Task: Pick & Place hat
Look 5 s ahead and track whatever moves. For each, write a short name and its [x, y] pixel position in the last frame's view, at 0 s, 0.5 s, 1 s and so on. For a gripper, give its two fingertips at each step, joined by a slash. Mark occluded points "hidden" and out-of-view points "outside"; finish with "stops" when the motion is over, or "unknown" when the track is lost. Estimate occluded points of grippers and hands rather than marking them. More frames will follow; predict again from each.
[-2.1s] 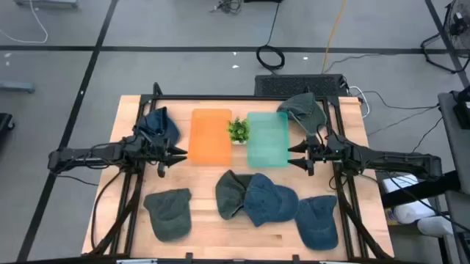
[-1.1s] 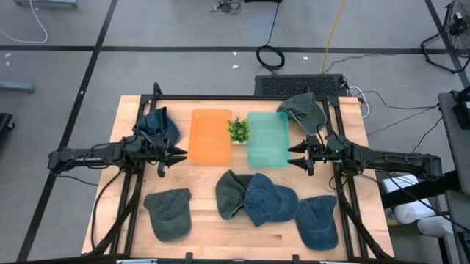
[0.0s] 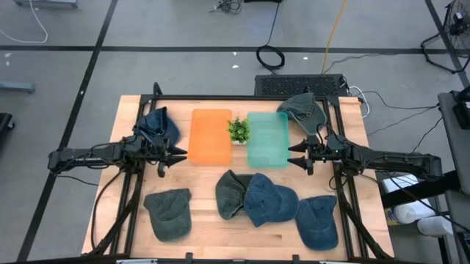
robot's right gripper: [288, 162]/[289, 152] [288, 162]/[289, 152] [287, 157]/[288, 144] [291, 145]/[293, 131] [295, 126]/[300, 112] [297, 104]/[309, 91] [295, 85]/[311, 70] [290, 85]/[305, 69] [289, 86]/[305, 69] [294, 77]/[313, 64] [299, 87]/[317, 79]

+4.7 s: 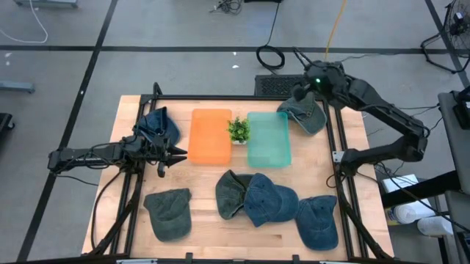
robot's right gripper: [298, 79]/[317, 69] [299, 91]/[316, 84] [308, 96]/[323, 88] [312, 99]/[327, 90] [300, 102]/[313, 93] [298, 119]/[310, 107] [296, 125]/[307, 113] [297, 129]/[307, 117] [303, 127]/[309, 117] [305, 124]/[308, 121] [306, 122]/[306, 122]

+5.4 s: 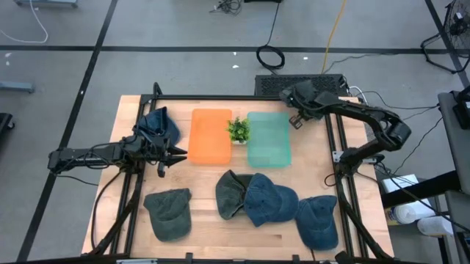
dark green baseball cap: [303, 98] [293, 73] [273, 61] [246, 79] [234, 99] [234, 109] [234, 115] [243, 109] [239, 110] [232, 114] [226, 117]
robot's left gripper: [188, 154]/[187, 159] [188, 154]/[187, 159] [188, 154]/[187, 159] [188, 154]/[187, 159] [188, 154]/[187, 159] [188, 152]/[187, 157] [185, 148]/[183, 152] [176, 135]/[169, 143] [178, 126]/[172, 136] [197, 119]/[190, 133] [219, 120]/[211, 136]
robot's right gripper: [307, 110]/[307, 110] [302, 87]/[302, 87] [277, 75]/[277, 75] [254, 99]/[254, 99] [248, 120]/[248, 120] [247, 128]/[247, 128] [248, 133]/[248, 133] [256, 131]/[256, 131] [260, 126]/[260, 126] [246, 132]/[246, 132] [245, 134]/[245, 134]

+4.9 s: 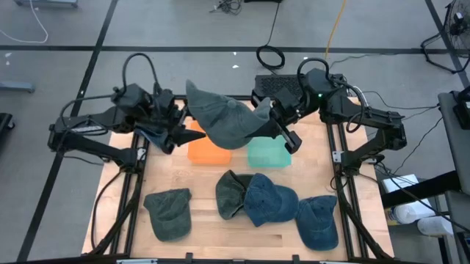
dark green baseball cap: [226, 117] [226, 118] [227, 119] [227, 120] [224, 120] [216, 121] [210, 130] [209, 139] [227, 145] [232, 138] [231, 139]
robot's left gripper: [215, 119]/[207, 135] [219, 134]/[209, 146] [215, 136]/[209, 143] [209, 142]/[209, 142] [207, 144]/[206, 145] [192, 144]/[192, 144] [184, 152]/[183, 152] [185, 157]/[184, 157] [202, 161]/[202, 161] [208, 155]/[208, 156] [207, 157]/[207, 157]
robot's right gripper: [245, 134]/[245, 134] [246, 136]/[246, 136] [246, 136]/[246, 136] [246, 135]/[245, 135] [246, 136]/[244, 133] [257, 136]/[248, 123] [267, 123]/[262, 111] [268, 121]/[266, 110] [263, 126]/[262, 117] [256, 139]/[255, 129] [255, 142]/[252, 133]

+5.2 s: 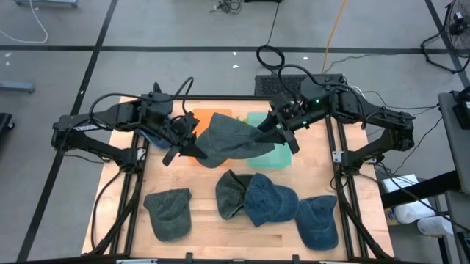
dark green baseball cap: [231, 140] [229, 140] [239, 145] [276, 164] [282, 168] [279, 149] [276, 137] [272, 135] [270, 141] stops
robot's left gripper: [207, 157]/[207, 157] [208, 156]/[207, 157] [209, 152]/[206, 158] [210, 145]/[206, 153] [212, 140]/[208, 147] stops
robot's right gripper: [254, 140]/[252, 135] [253, 138]/[253, 138] [256, 138]/[256, 138] [275, 155]/[275, 155] [288, 166]/[288, 166] [282, 147]/[282, 147] [276, 128]/[276, 128] [271, 127]/[271, 127] [269, 139]/[269, 139] [264, 131]/[264, 131] [263, 132]/[263, 132]

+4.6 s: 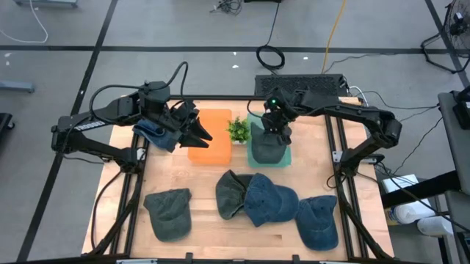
robot's right gripper: [264, 133]/[264, 133] [263, 133]/[263, 133] [265, 133]/[265, 132] [263, 134]/[263, 126] [261, 135]/[261, 123] [264, 126]/[265, 114] [265, 123]/[268, 109] [265, 127]/[271, 114] [257, 144]/[262, 133] [259, 154]/[265, 145] [258, 153]/[264, 144]

